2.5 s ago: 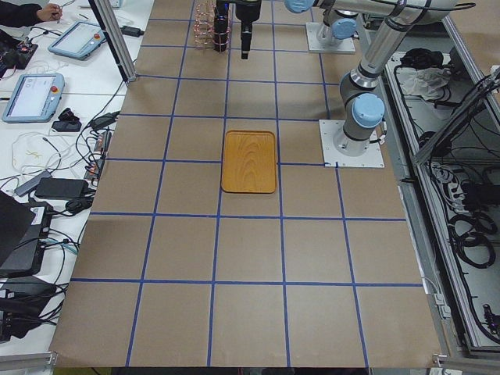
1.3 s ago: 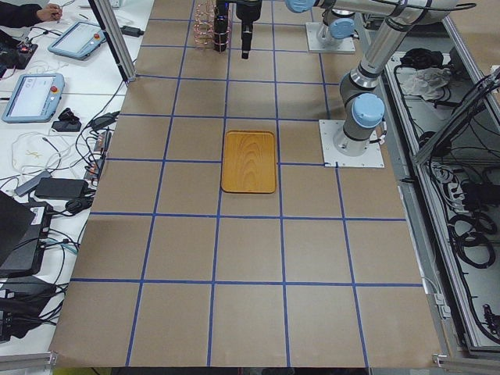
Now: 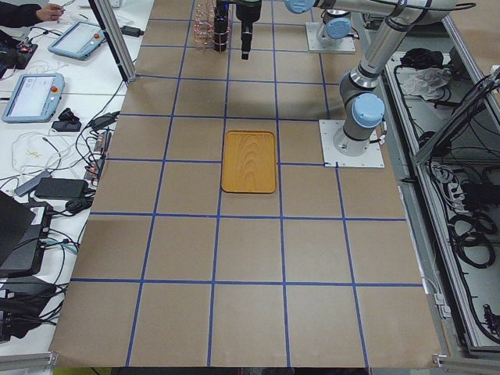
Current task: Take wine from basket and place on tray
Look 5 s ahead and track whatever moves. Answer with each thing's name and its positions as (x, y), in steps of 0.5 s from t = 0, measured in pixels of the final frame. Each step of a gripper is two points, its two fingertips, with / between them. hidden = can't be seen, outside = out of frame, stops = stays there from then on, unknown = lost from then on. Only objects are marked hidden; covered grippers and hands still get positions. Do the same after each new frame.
dark wine bottle: (221, 21) (221, 21) (220, 21) (220, 21) (220, 21) (220, 21) (220, 16) (220, 9) (224, 8) (239, 37) (243, 64)
robot's right gripper: outside outside outside (221, 1)/outside (225, 3)/outside (222, 1)/outside outside outside outside (245, 10)/(246, 6) (245, 46)/(246, 41)

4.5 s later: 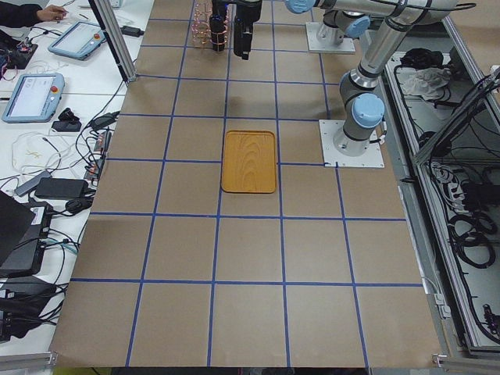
dark wine bottle: (238, 35) (242, 62) (243, 68) (243, 71) stops
robot's left gripper: (245, 59)/(246, 44) (245, 59)/(246, 44) (245, 59)/(246, 44) (245, 59)/(246, 44) (245, 59)/(245, 44) (242, 52)/(240, 37) (247, 34)/(246, 20) (243, 42)/(244, 29) (241, 57)/(240, 43) (244, 58)/(243, 45) (243, 56)/(243, 51)
robot's right gripper: (245, 7)/(247, 3) (244, 44)/(246, 40) (246, 57)/(248, 53) (241, 45)/(242, 36) outside outside outside stops

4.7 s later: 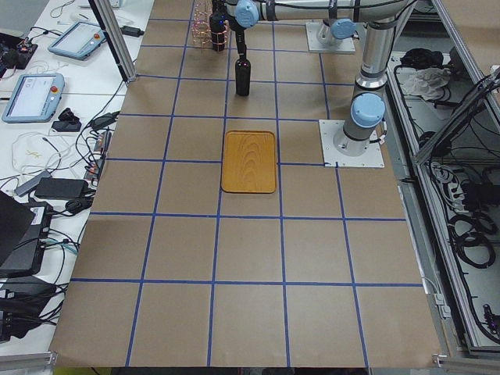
dark wine bottle: (243, 73) (240, 75) (239, 83) (245, 104) (251, 125) (255, 141) stops
robot's left gripper: (244, 58)/(243, 48) (242, 55)/(243, 51) (237, 62)/(238, 57) (232, 98)/(233, 92) (246, 119)/(247, 112) (255, 126)/(255, 119) (253, 127)/(254, 119) (252, 131)/(253, 112) (245, 116)/(245, 97) (242, 83)/(240, 66) (246, 62)/(243, 47)

